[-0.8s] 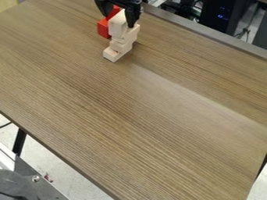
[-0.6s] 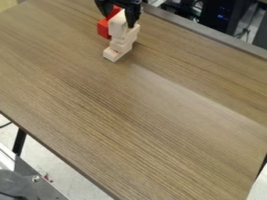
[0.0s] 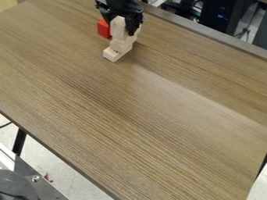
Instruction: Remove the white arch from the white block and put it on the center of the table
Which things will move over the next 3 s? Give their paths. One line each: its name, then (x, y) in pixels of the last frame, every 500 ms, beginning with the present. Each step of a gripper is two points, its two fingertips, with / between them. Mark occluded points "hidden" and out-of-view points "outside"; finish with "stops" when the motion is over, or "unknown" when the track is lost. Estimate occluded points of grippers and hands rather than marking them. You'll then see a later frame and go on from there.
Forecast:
white wooden arch block: (123, 25) (122, 24) (125, 14) (147, 48) (162, 73) stops
black robot gripper: (110, 26)/(131, 36) (110, 24)/(129, 33) (112, 14)/(132, 24) (135, 49)/(155, 58) (150, 75)/(170, 83) stops

